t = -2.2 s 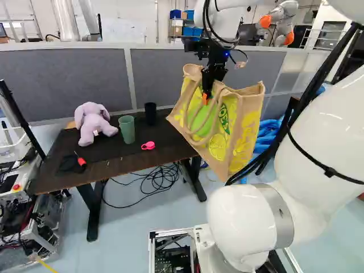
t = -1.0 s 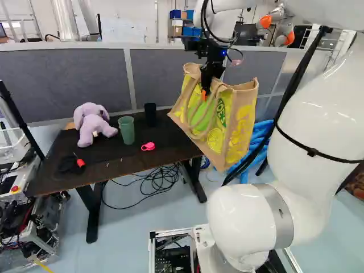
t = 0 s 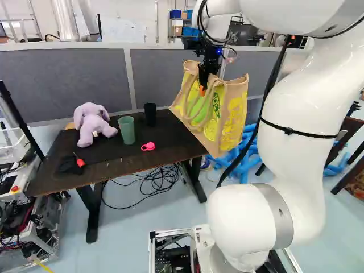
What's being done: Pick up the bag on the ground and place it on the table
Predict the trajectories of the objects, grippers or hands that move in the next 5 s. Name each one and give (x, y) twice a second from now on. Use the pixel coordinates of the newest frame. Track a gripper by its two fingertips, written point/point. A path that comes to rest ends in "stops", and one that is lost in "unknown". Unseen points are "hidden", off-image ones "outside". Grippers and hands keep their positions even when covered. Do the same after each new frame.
yellow and tan tote bag: (212, 108) (211, 109) (210, 109) (208, 108) (205, 109) (201, 111) (199, 114) stops
robot's right gripper: (203, 95)/(203, 95) (202, 96)/(203, 96) (203, 97)/(204, 97) (203, 94)/(203, 94) (201, 96)/(201, 96) (196, 99)/(197, 99) (195, 104)/(196, 104) (193, 104)/(198, 104) (187, 102)/(205, 102) (187, 99)/(205, 98) (188, 95)/(207, 95)

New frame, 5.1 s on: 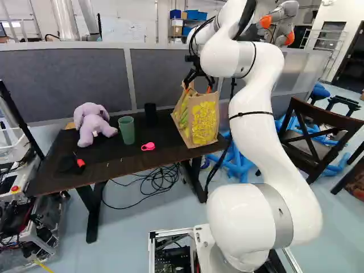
yellow and tan tote bag: (197, 116) (197, 116) (197, 116) (197, 116) (197, 116) (196, 114) (195, 111) (194, 107) (193, 104) (192, 101) (192, 100)
robot's right gripper: (188, 94)/(207, 94) (188, 89)/(208, 90) (189, 85)/(210, 85) (190, 81)/(211, 81) stops

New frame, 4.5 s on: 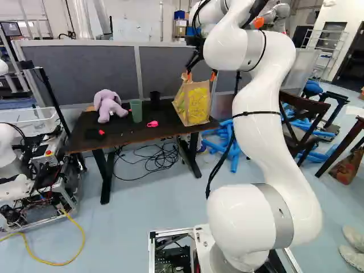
robot's right gripper: (190, 81)/(211, 81) (190, 81)/(211, 81) (190, 81)/(211, 81) (189, 81)/(210, 82) (189, 83)/(210, 83) (188, 85)/(209, 85) (187, 88)/(207, 88) (186, 93)/(207, 92) (186, 98)/(207, 98) (186, 105)/(208, 104) (187, 111)/(209, 110)

